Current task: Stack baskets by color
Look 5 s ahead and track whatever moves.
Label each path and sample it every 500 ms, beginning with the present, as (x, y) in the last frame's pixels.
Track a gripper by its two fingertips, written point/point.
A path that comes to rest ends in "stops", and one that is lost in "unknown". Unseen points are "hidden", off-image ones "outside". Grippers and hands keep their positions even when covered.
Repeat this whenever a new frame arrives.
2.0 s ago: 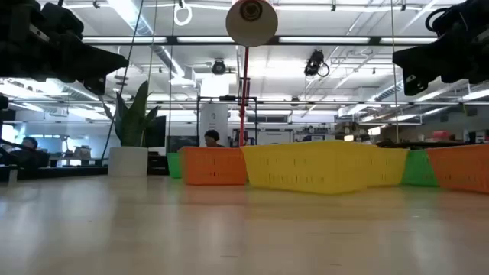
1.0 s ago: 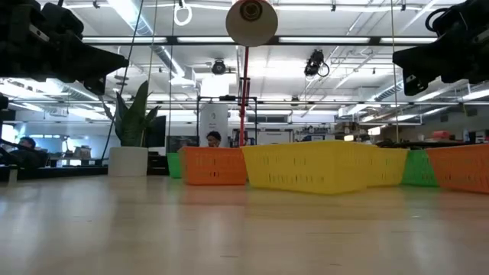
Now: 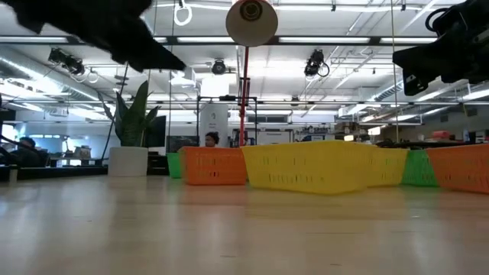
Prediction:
orange plastic basket: (214, 166) (214, 166) (209, 166) (140, 158) (72, 151) (56, 157) (40, 163) stops
robot's left gripper: (186, 70)/(186, 70) (231, 133)/(237, 134) (207, 163)/(210, 166) (108, 152)/(108, 152) (6, 151)/(5, 152) outside outside (190, 8)/outside (312, 50)/(324, 44) (247, 128)/(244, 133) (263, 151)/(257, 156)

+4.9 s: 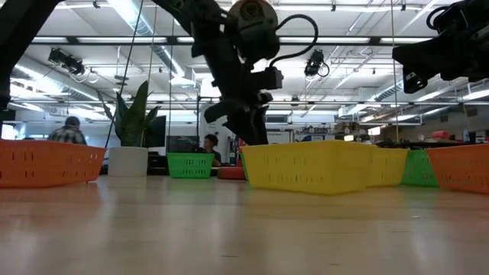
green plastic basket: (271, 165) hidden hidden (274, 164) (240, 152) (155, 147) (119, 154) (114, 163) stops
robot's left gripper: (265, 147)/(259, 151) (266, 152)/(262, 157) (266, 150)/(260, 157) (267, 161)/(263, 167) (246, 148)/(246, 149) (152, 143)/(151, 144) (123, 148)/(122, 148) (117, 155)/(111, 157) (156, 85)/(151, 81) (300, 17)/(310, 2) (350, 99)/(374, 96)

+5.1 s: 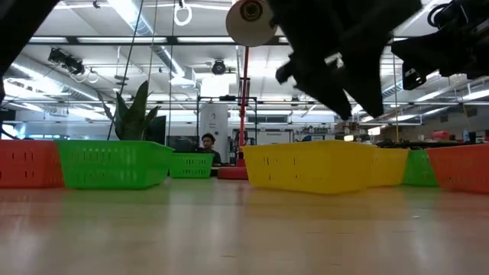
orange plastic basket: (40, 163) (40, 163) (40, 163) (40, 163) (40, 163) (40, 163) (36, 163) (25, 163) stops
green plastic basket: (115, 164) (115, 164) (115, 164) (115, 164) (115, 164) (115, 164) (109, 164) (96, 164) stops
yellow plastic basket: (309, 167) (304, 167) (296, 163) (277, 142) (248, 125) (231, 133) (223, 154) (186, 161) (181, 165) stops
robot's left gripper: (348, 117)/(377, 116) (342, 149)/(370, 152) (341, 159)/(347, 160) (310, 152)/(310, 152) (246, 123)/(246, 124) (234, 118)/(233, 118) (224, 145)/(224, 146) (193, 148)/(193, 148) (192, 153)/(191, 154) (159, 131)/(155, 134) (150, 109)/(147, 112)

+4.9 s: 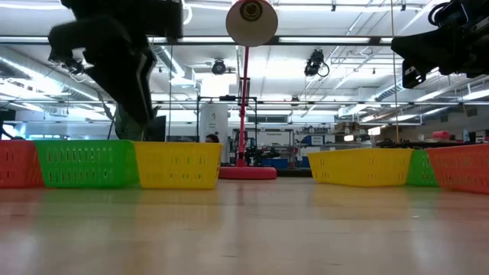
green plastic basket: hidden hidden hidden hidden hidden hidden hidden hidden (162, 100) (105, 102) (98, 138)
robot's left gripper: (150, 120)/(146, 122) (156, 78)/(156, 73) (221, 40)/(222, 32) (284, 44)/(291, 40) (231, 121)/(234, 122) (205, 143)/(206, 144) (197, 156)/(199, 160) (187, 156)/(187, 156) (170, 94)/(170, 94) (107, 100)/(106, 100) (96, 129)/(92, 130)
robot's right gripper: (391, 44)/(390, 45) (391, 44)/(390, 45) (391, 44)/(390, 45) (395, 27)/(393, 28) (389, 31)/(388, 33) (380, 64)/(379, 66) (374, 61)/(373, 62) (376, 67)/(375, 68) (382, 73)/(381, 74) stops

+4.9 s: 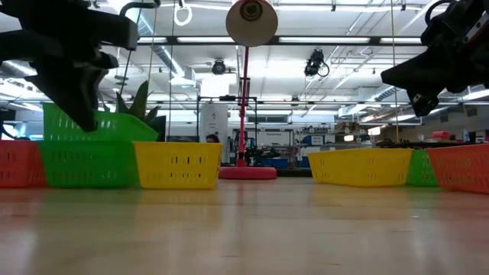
yellow plastic basket: (177, 165) (177, 165) (177, 165) (177, 165) (177, 165) (177, 165) (177, 165) (177, 165) (183, 165) (190, 165) (190, 165)
green plastic basket: (99, 132) (94, 159) stops
yellow plastic basket: (361, 167) (361, 167) (361, 167) (361, 167) (361, 167) (361, 167) (307, 131) (196, 102) (191, 125) (190, 160) (190, 160)
robot's left gripper: (96, 129)/(93, 130) (111, 95)/(105, 96) (174, 66)/(175, 63) (244, 53)/(248, 52) (242, 56)/(246, 56) (184, 30)/(184, 30) outside outside outside outside outside
robot's right gripper: (380, 77)/(379, 79) (379, 75)/(379, 77) (382, 84)/(381, 86) (382, 35)/(380, 37) (376, 106)/(368, 107) (387, 164)/(377, 161) (306, 117)/(305, 117) (181, 84)/(181, 84) (174, 110)/(175, 110) (167, 112)/(174, 113) (324, 91)/(320, 93)

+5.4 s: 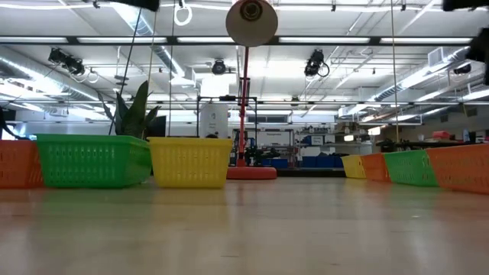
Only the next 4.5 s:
orange plastic basket: (475, 168) (470, 168) (448, 164) (401, 154) (353, 144) (315, 147) (296, 165) (295, 157) (287, 119) (222, 24)
robot's left gripper: (159, 5)/(161, 0) (183, 41)/(186, 38) (187, 43)/(190, 40) (188, 46)/(191, 44) (216, 10)/(214, 3) (243, 31)/(237, 19) (243, 93)/(225, 86) (263, 145)/(237, 154) (249, 172)/(246, 173) (212, 38)/(212, 38)
robot's right gripper: outside outside outside outside (399, 62)/(398, 63) (334, 132)/(325, 130) (354, 47)/(330, 50) outside outside outside

